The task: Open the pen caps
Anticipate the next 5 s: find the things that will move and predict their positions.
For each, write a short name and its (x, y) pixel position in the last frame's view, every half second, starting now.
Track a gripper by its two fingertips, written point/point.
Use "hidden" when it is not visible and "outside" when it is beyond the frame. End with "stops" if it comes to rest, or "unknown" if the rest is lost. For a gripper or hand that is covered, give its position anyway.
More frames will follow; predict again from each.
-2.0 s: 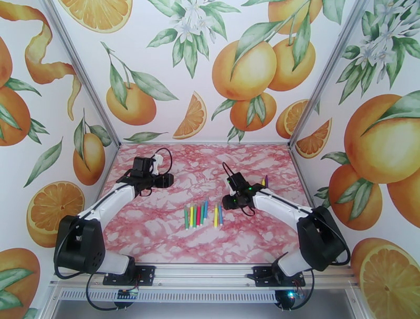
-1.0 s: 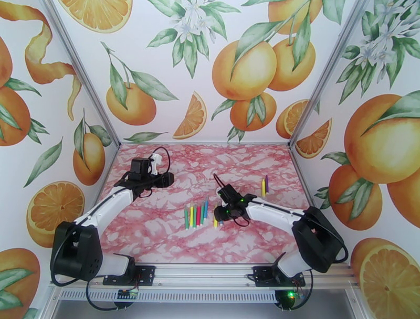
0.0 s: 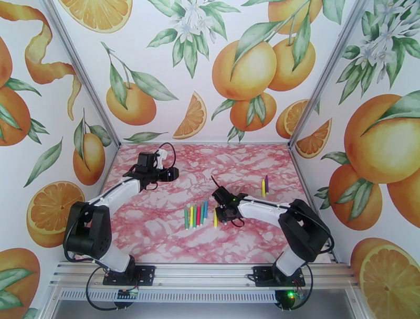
blue pen: (222, 214) (222, 213) (219, 204) (215, 196) (209, 188) (206, 185) stops
left gripper: (178, 171)/(178, 177) (179, 171)/(179, 177) (188, 171)/(188, 176) (196, 169)/(196, 175) (204, 170)/(204, 176) (204, 169)/(204, 175) stops
right gripper: (219, 219)/(224, 217) (220, 217)/(223, 216) (217, 208)/(220, 207) (213, 200)/(216, 199) (207, 194)/(210, 192) (205, 191)/(207, 190) (203, 190)/(206, 189) stops

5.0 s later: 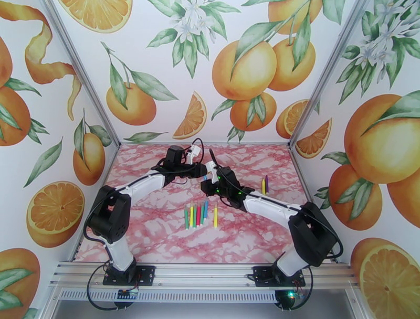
blue pen: (206, 184) (208, 183) (209, 182) (209, 182) (212, 182) (219, 182) (227, 181) (235, 181) (246, 181) (250, 182) (252, 184)
left gripper: (207, 170)/(207, 173) (208, 169)/(208, 172) (209, 168)/(209, 171) (209, 168)/(209, 171) (205, 169)/(205, 171) (195, 170)/(194, 173) (184, 172)/(184, 174) (176, 174)/(175, 177) (171, 178)/(169, 180) (168, 181)/(166, 182) (165, 183)/(163, 185)
right gripper: (203, 188)/(205, 186) (205, 187)/(208, 186) (206, 187)/(208, 186) (206, 187)/(209, 185) (210, 186)/(212, 185) (217, 186)/(219, 184) (224, 185)/(226, 184) (232, 185)/(234, 184) (242, 186)/(245, 185) (246, 187)/(249, 186) (248, 188)/(251, 187)

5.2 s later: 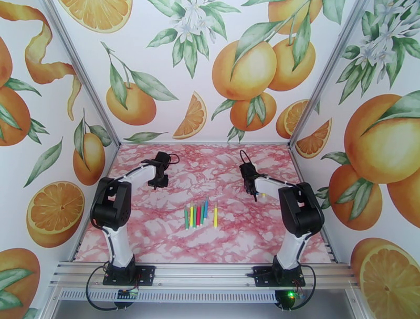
left gripper: (164, 184)/(162, 186) (163, 187)/(161, 188) (162, 189)/(160, 190) (163, 189)/(159, 190) (163, 186)/(159, 187) (167, 179)/(164, 183) (173, 176)/(172, 181) (178, 173)/(178, 179) stops
right gripper: (249, 188)/(252, 188) (252, 189)/(254, 189) (252, 190)/(255, 190) (251, 190)/(256, 190) (250, 188)/(257, 187) (245, 188)/(250, 186) (232, 197)/(238, 195) (221, 208)/(226, 205) (214, 211)/(220, 209) (211, 216)/(217, 214) (212, 217)/(218, 216)

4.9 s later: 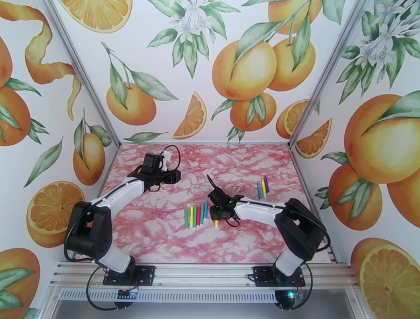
yellow pen: (216, 216) (217, 215) (216, 214) (215, 211) (212, 201) (206, 192) (203, 189) stops
left gripper: (180, 173)/(180, 179) (180, 174)/(180, 179) (182, 175)/(182, 180) (186, 176)/(186, 181) (193, 173)/(193, 179) (198, 171)/(198, 177) (201, 172)/(201, 177) stops
right gripper: (212, 217)/(218, 216) (214, 216)/(217, 215) (214, 215)/(216, 214) (212, 212)/(215, 211) (210, 204)/(213, 202) (205, 196)/(207, 194) (201, 192)/(204, 191) stops

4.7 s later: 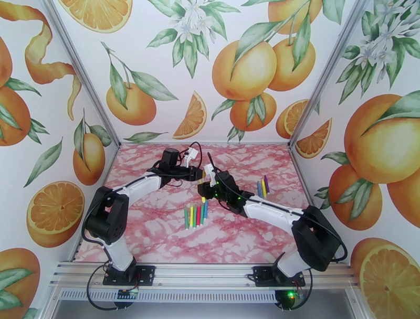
yellow pen: (201, 188) (203, 187) (204, 185) (206, 189) (208, 193) (211, 196) (221, 187) (235, 184) (242, 183) (247, 185) (251, 189)
left gripper: (201, 173)/(201, 176) (202, 172)/(202, 175) (203, 170)/(203, 173) (198, 167)/(198, 169) (192, 163)/(192, 166) (187, 160)/(187, 163) (179, 171)/(178, 174) (171, 178)/(169, 180) (168, 182)/(166, 183) (167, 185)/(165, 186) (167, 187)/(165, 188)
right gripper: (199, 192)/(202, 189) (198, 192)/(202, 190) (200, 191)/(203, 190) (203, 195)/(206, 193) (205, 198)/(208, 197) (208, 202)/(211, 200) (217, 193)/(220, 192) (231, 189)/(234, 188) (239, 188)/(242, 187) (243, 189)/(246, 188) (246, 191)/(249, 190)

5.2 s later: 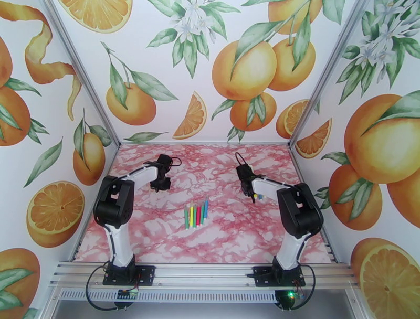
left gripper: (167, 187)/(165, 188) (167, 188)/(164, 189) (168, 187)/(164, 189) (169, 185)/(164, 186) (169, 182)/(165, 184) (171, 179)/(167, 182) (179, 175)/(178, 180) (177, 173)/(177, 179) (176, 174)/(176, 180) stops
right gripper: (247, 192)/(250, 191) (248, 192)/(252, 192) (247, 192)/(253, 191) (246, 190)/(252, 189) (245, 188)/(251, 187) (244, 188)/(250, 186) (224, 192)/(229, 190) (209, 203)/(213, 200) (205, 208)/(210, 205) (203, 211)/(208, 209) (204, 211)/(209, 209)

